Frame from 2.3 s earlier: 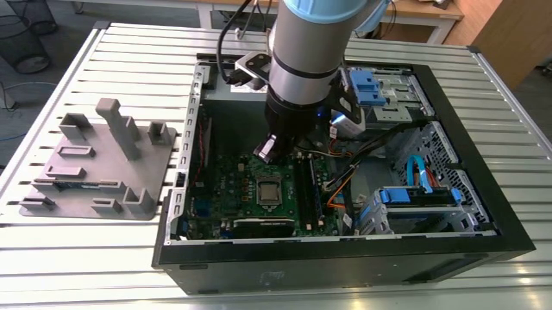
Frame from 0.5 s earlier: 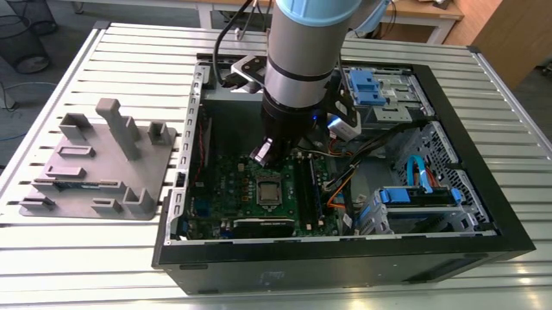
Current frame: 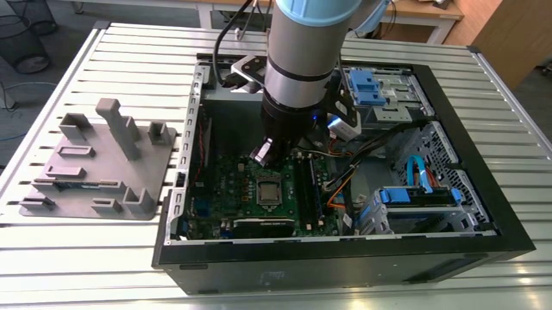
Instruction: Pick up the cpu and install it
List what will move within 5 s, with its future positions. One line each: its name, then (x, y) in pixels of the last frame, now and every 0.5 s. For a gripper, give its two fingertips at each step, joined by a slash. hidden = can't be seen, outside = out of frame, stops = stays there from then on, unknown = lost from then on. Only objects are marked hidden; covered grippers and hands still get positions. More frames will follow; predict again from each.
gripper: (279, 172)/(279, 172) (279, 170)/(279, 170) (280, 167)/(280, 167) (280, 166)/(280, 166) (287, 165)/(286, 165) (290, 163)/(290, 163) (292, 161)/(292, 161) (293, 158)/(293, 158) (296, 156)/(296, 157) (297, 153)/(297, 153) (297, 150)/(296, 150)

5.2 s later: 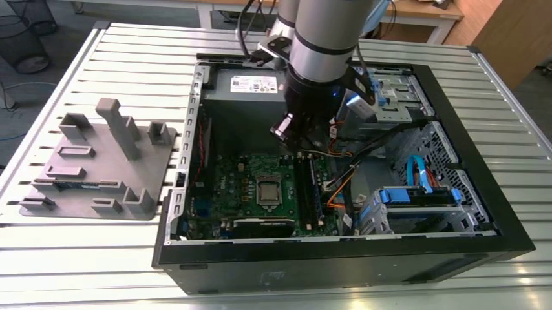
gripper: (296, 150)/(295, 151) (291, 151)/(291, 151) (288, 151)/(288, 152) (288, 152)/(288, 152) (289, 157)/(288, 157) (289, 164)/(289, 164) (290, 170)/(290, 170) stops

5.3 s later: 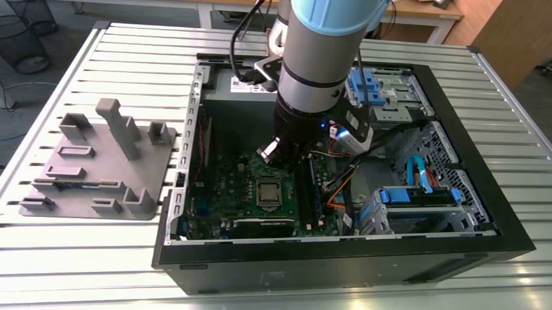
gripper: (290, 173)/(290, 173) (289, 174)/(289, 174) (288, 176)/(288, 176) (288, 178)/(287, 178) (287, 181)/(287, 181) (287, 184)/(287, 184) (287, 188)/(287, 188) stops

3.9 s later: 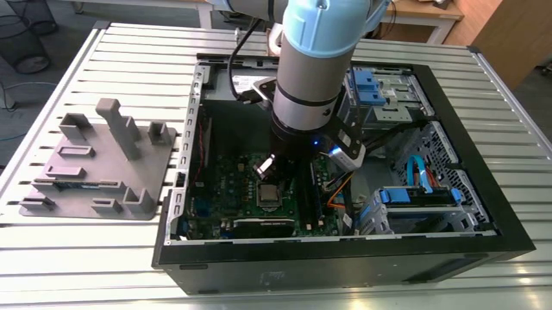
gripper: (287, 190)/(287, 191) (287, 190)/(287, 191) (287, 190)/(287, 191) (287, 191)/(287, 191) (287, 195)/(287, 195) (288, 199)/(287, 199) (288, 201)/(288, 202) (288, 204)/(288, 204) stops

